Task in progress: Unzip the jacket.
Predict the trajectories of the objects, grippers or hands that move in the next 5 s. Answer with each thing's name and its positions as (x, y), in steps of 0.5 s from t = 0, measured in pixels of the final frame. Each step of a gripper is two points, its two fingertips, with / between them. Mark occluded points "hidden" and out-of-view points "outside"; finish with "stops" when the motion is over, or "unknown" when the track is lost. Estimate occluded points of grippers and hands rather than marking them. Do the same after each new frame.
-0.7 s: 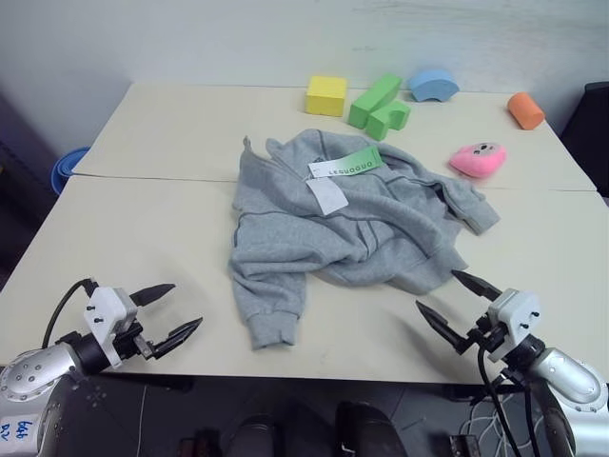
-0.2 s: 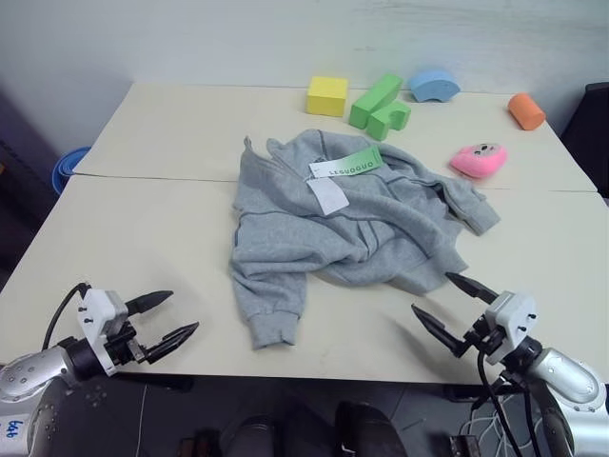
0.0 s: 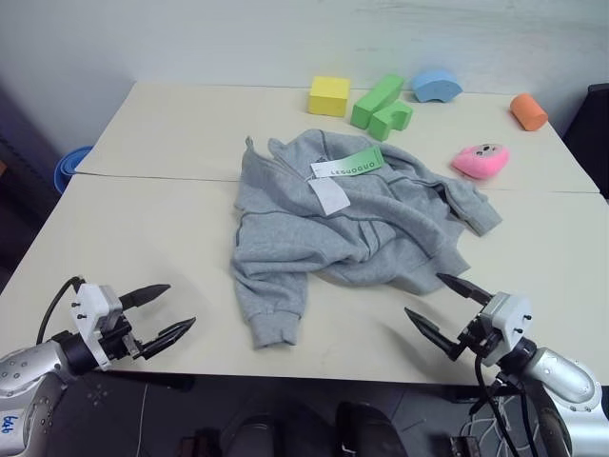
grey zip jacket: (344, 219) (344, 219) (342, 233) (342, 262) (356, 308) (355, 307) (356, 303) stops
green and white tag: (346, 164) (346, 164) (339, 174) (330, 196) (334, 236) (334, 237) (334, 237) (332, 238) (329, 241) (341, 240) (358, 237)
white price tag: (327, 195) (327, 195) (323, 211) (319, 245) (334, 302) (332, 303) (330, 304) (327, 305) (322, 308) (360, 289) (405, 265)
left gripper: (170, 286)/(196, 318) (238, 250)/(247, 290) (259, 276)/(261, 303) (252, 347)/(253, 351) (264, 428)/(265, 434) (238, 329)/(238, 359) (254, 259)/(255, 302) (294, 253)/(297, 293) (284, 268)/(285, 306) stops
right gripper: (436, 274)/(404, 308) (394, 257)/(368, 291) (380, 271)/(368, 296) (394, 314)/(396, 325) (439, 365)/(440, 379) (423, 322)/(424, 361) (386, 290)/(381, 334) (333, 280)/(319, 305) (315, 286)/(304, 300) (347, 278)/(343, 283) (428, 248)/(427, 251)

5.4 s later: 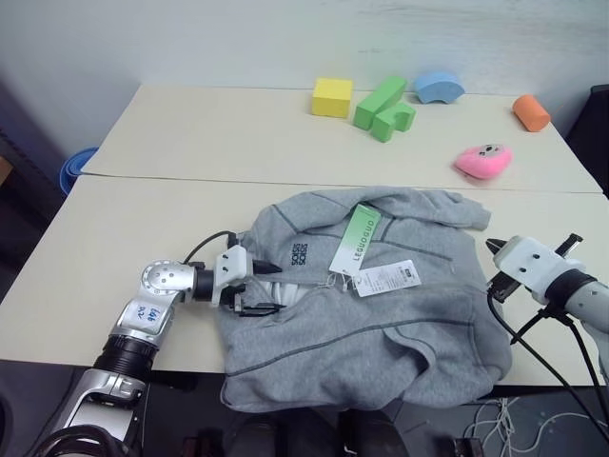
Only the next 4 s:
green and white tag: (355, 240) (355, 240) (354, 240) (351, 236) (367, 223) (437, 214) (577, 221) (585, 206) (591, 172)
white price tag: (386, 278) (386, 278) (384, 272) (376, 264) (373, 248) hidden hidden hidden hidden
right gripper: (486, 240)/(486, 244) (402, 263)/(395, 303) (364, 241)/(355, 281) (341, 232)/(340, 266) (356, 229)/(360, 239) (443, 211)/(444, 221) (581, 229)/(582, 238) outside outside

